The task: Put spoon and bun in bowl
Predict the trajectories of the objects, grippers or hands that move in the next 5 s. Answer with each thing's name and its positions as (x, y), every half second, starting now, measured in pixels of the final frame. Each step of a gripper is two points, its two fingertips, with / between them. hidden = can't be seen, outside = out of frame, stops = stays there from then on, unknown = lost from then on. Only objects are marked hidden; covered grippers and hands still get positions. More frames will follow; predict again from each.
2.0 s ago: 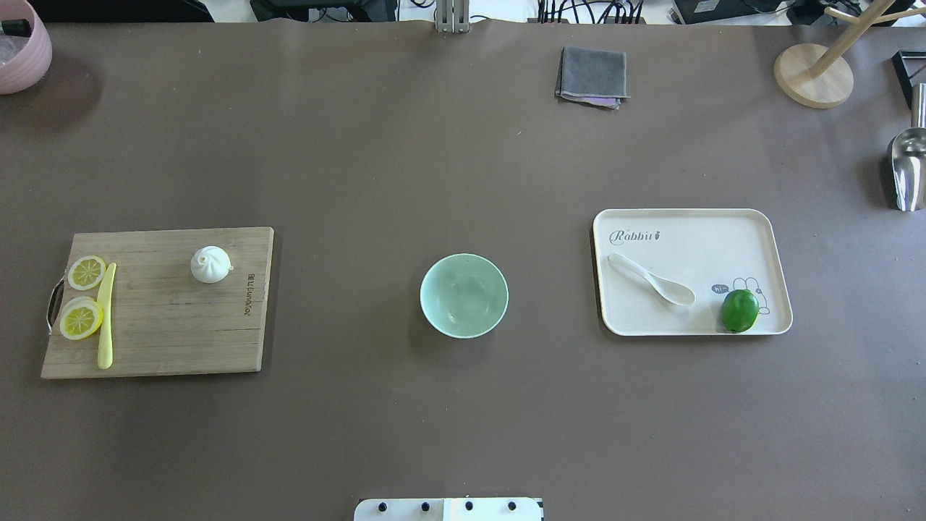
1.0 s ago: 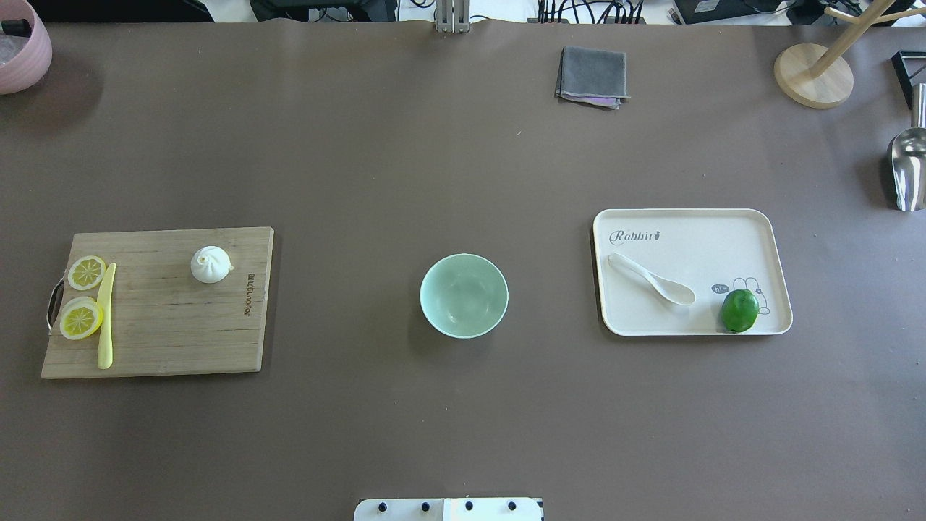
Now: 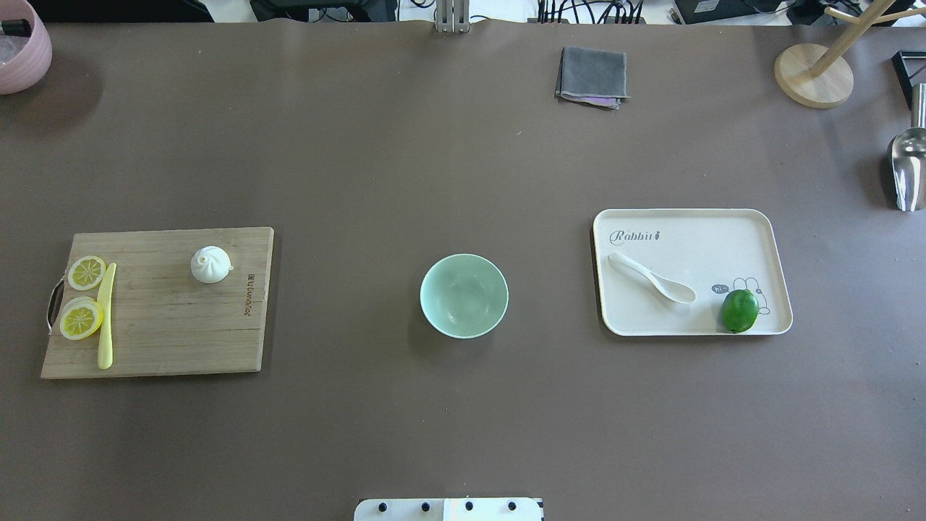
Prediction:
white ceramic spoon: (654, 281) (654, 281) (654, 281) (654, 281) (654, 281) (654, 281) (654, 281) (654, 281) (639, 272) (616, 257) (590, 235)
robot's left gripper: outside outside outside outside (22, 170)/(66, 192) (37, 168)/(80, 191) (38, 167)/(81, 190) (40, 165)/(83, 188) (40, 166)/(82, 188) (42, 167)/(84, 189) (115, 194)/(155, 217)
robot's right gripper: outside outside outside (868, 210)/(911, 191) (734, 205)/(774, 178) (641, 244)/(675, 210) (622, 271)/(652, 236) (620, 277)/(648, 247) (627, 267)/(633, 261) (597, 246)/(605, 241) (567, 209)/(576, 206)

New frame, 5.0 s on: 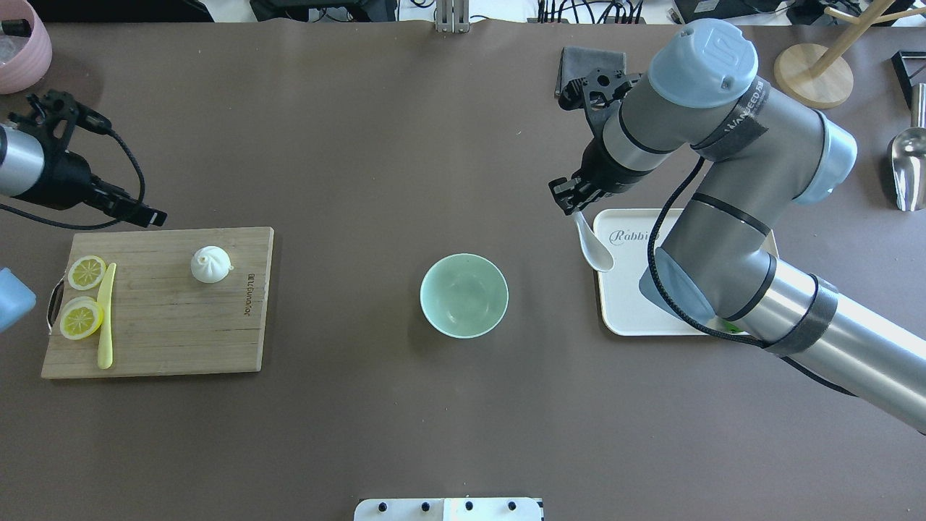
white ceramic spoon: (587, 233) (560, 248) (537, 265) (519, 275) (506, 279) (477, 281) (461, 296) (458, 283) stops
white steamed bun: (211, 265) (211, 265) (211, 265) (210, 268) (209, 274) (225, 229) (228, 212) (235, 206) (332, 225) (390, 253) (437, 284)
robot's left gripper: (125, 197)/(165, 221) (192, 229)/(231, 253) (192, 241)/(231, 265) (190, 266)/(220, 285) (193, 283)/(201, 287) (216, 238)/(221, 240) (218, 222)/(221, 224) (223, 217)/(226, 218) (312, 225)/(316, 226) (431, 284)/(435, 285) (456, 285)/(463, 286)
robot's right gripper: (565, 209)/(575, 206) (543, 215)/(554, 215) (517, 237)/(528, 237) (504, 243)/(515, 244) (492, 247)/(503, 247) (469, 248)/(480, 249) (451, 266)/(462, 267) (434, 268)/(473, 270) (483, 213)/(537, 219) (588, 183)/(639, 185) (611, 183)/(661, 184)

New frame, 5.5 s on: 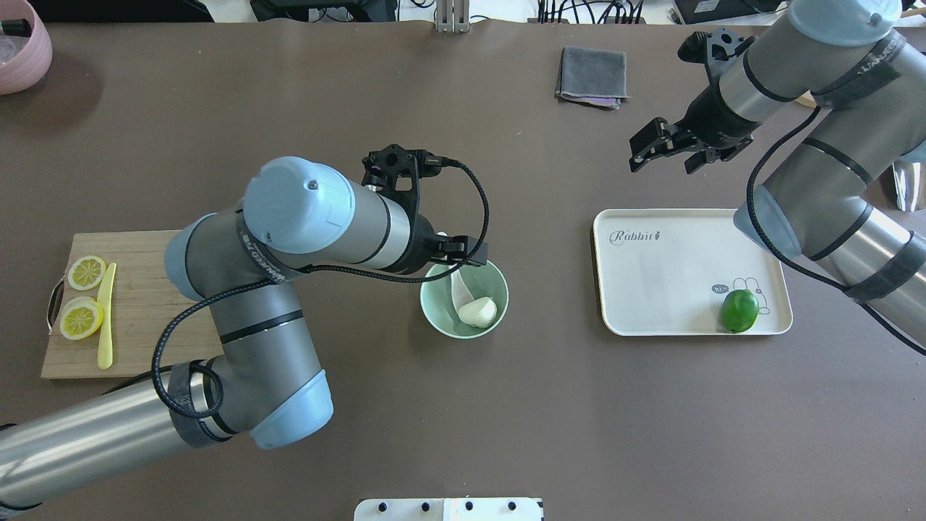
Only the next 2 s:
robot's left gripper: (418, 253)/(469, 258) (190, 132)/(246, 156) outside outside outside
robot's right gripper: (637, 166)/(688, 166) (751, 167)/(800, 159) (887, 191)/outside outside outside

